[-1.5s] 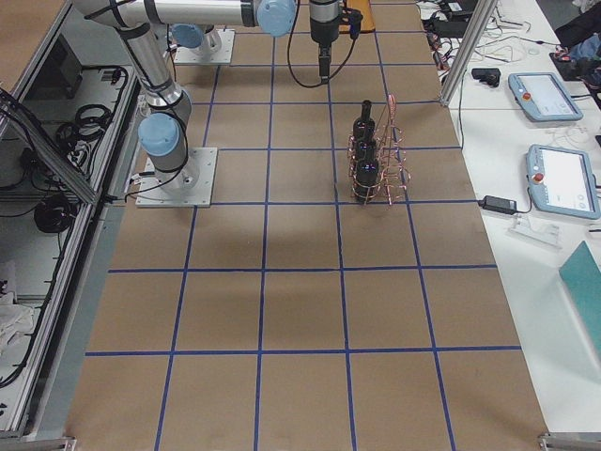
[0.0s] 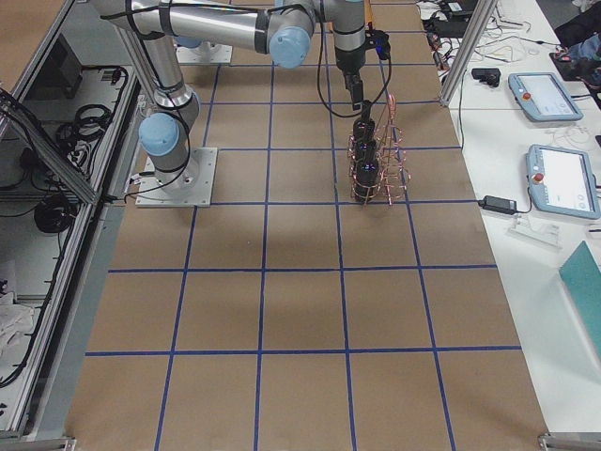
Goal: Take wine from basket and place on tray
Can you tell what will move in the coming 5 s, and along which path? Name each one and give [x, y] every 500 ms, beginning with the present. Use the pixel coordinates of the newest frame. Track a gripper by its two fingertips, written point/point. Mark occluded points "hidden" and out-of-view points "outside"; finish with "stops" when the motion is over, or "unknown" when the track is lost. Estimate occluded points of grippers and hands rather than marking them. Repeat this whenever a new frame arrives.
dark wine bottle: [365, 154] [365, 154] [365, 154] [365, 154] [365, 154] [365, 154] [365, 154] [365, 154] [365, 152] [366, 143] [361, 135]
robot's right gripper: [349, 88]/[356, 108] [366, 111]/[374, 129] [367, 120]/[375, 137] [364, 126]/[371, 142] [364, 129]/[370, 142] [366, 131]/[370, 140] [370, 130]/[374, 139] [369, 131]/[372, 139] [366, 129]/[369, 136] [368, 123]/[371, 130] [365, 114]/[368, 121]

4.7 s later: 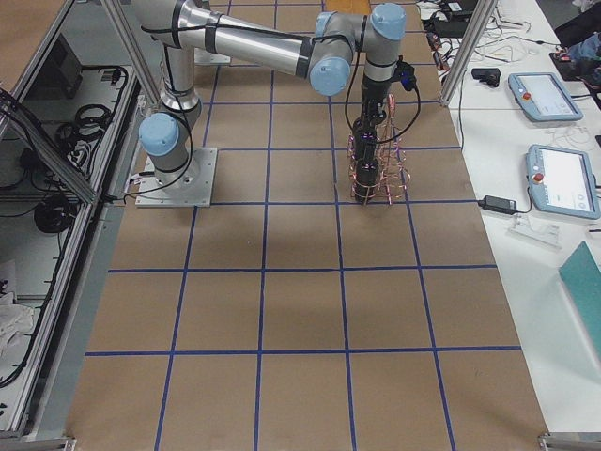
dark wine bottle: [366, 138] [357, 131] [347, 125] [338, 110] [329, 94] [321, 82] [313, 73] [305, 64] stops
robot's right gripper: [367, 120]/[370, 128] [361, 107]/[364, 115] [347, 95]/[350, 102] [335, 86]/[337, 94] [328, 66]/[329, 73] [322, 50]/[322, 56] [311, 45]/[310, 50] [304, 40]/[303, 45] [302, 37]/[300, 43] [308, 22]/[304, 36] [327, 17]/[326, 35]

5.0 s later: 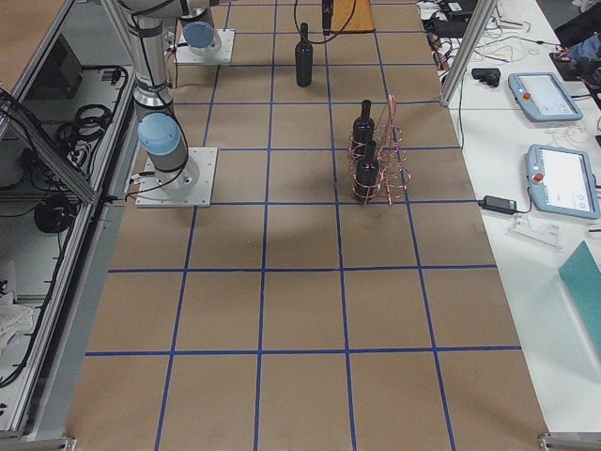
robot's left gripper: outside outside [309, 2]/[311, 15] [309, 9]/[311, 22] [305, 21]/[307, 34] [306, 22]/[307, 36] [302, 23]/[304, 36] [301, 25]/[303, 37] [303, 25]/[305, 38] [303, 29]/[305, 38] [304, 32]/[305, 36]
robot's right gripper: [328, 17]/[326, 35] [348, 49]/[351, 65] [352, 69]/[355, 85] [346, 72]/[346, 91] [337, 68]/[333, 88] [339, 64]/[335, 84] [338, 65]/[334, 84] [336, 67]/[333, 87] stops

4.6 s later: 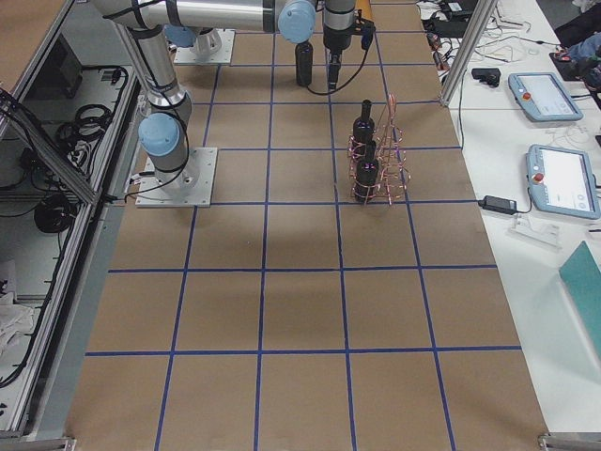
dark wine bottle: [303, 60] [307, 47] [311, 34] hidden hidden hidden hidden hidden hidden hidden hidden
robot's left gripper: [303, 30]/[305, 37] [304, 31]/[305, 36] [309, 9]/[310, 13] outside outside outside outside outside outside outside outside

